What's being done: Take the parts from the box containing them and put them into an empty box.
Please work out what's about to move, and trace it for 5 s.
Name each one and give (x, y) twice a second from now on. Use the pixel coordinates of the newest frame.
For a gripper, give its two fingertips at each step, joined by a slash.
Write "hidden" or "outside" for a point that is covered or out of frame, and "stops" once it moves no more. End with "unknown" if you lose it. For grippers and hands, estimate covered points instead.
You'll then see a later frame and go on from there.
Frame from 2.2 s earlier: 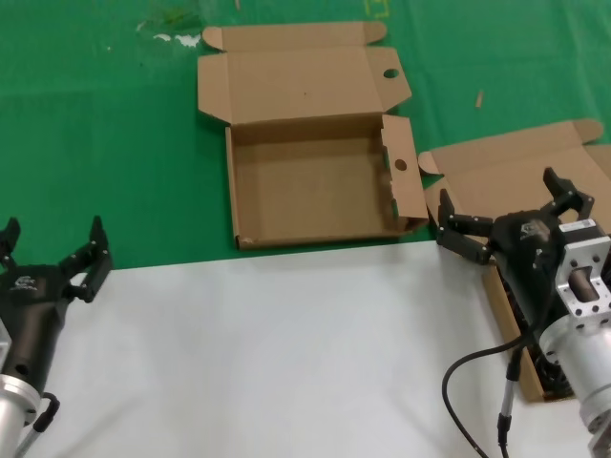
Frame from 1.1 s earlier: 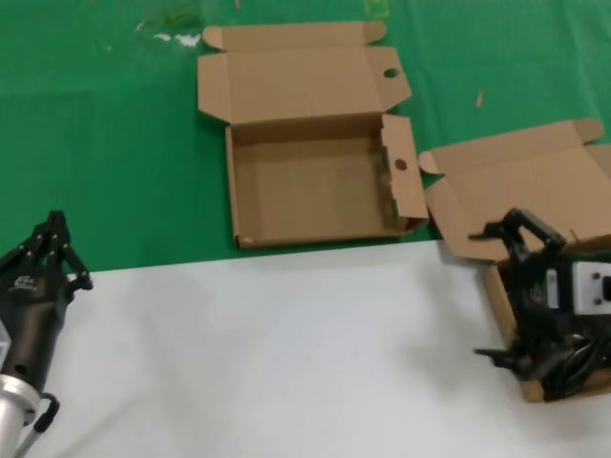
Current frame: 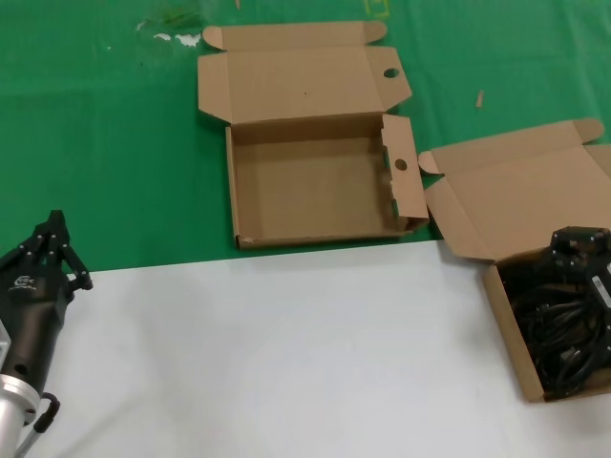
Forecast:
bundled black power cable: (582, 315) (582, 315) (562, 278) (542, 241) (470, 184) (363, 160) (325, 167) (313, 172) (304, 175) stops
robot's right gripper: (591, 354)/(545, 273) (573, 338)/(546, 285) (561, 323)/(549, 299) (554, 294)/(549, 284) (449, 188)/(446, 178) (327, 157)/(325, 148) (292, 172)/(291, 163) (288, 170)/(286, 148) (299, 186)/(308, 136) (303, 207)/(329, 120) (292, 201)/(338, 105)

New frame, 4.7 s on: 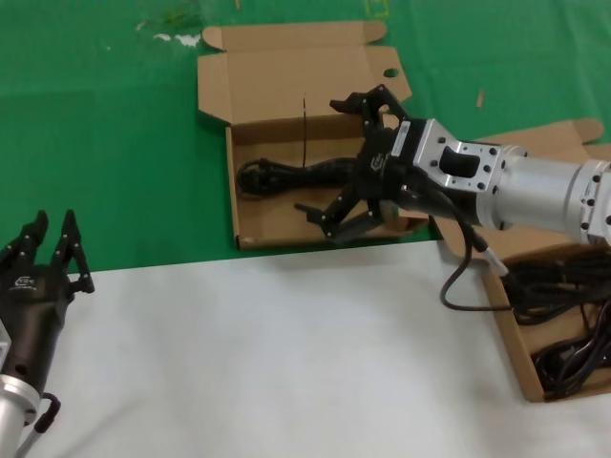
robot's left gripper: (46, 213)/(63, 213) (31, 216)/(76, 215) (9, 222)/(93, 221) outside/(103, 226) stops
robot's right gripper: (299, 207)/(331, 114) (292, 194)/(347, 100) (311, 176)/(385, 99) (354, 169)/(441, 113) (414, 181)/(509, 150) (452, 198)/(549, 180) stops

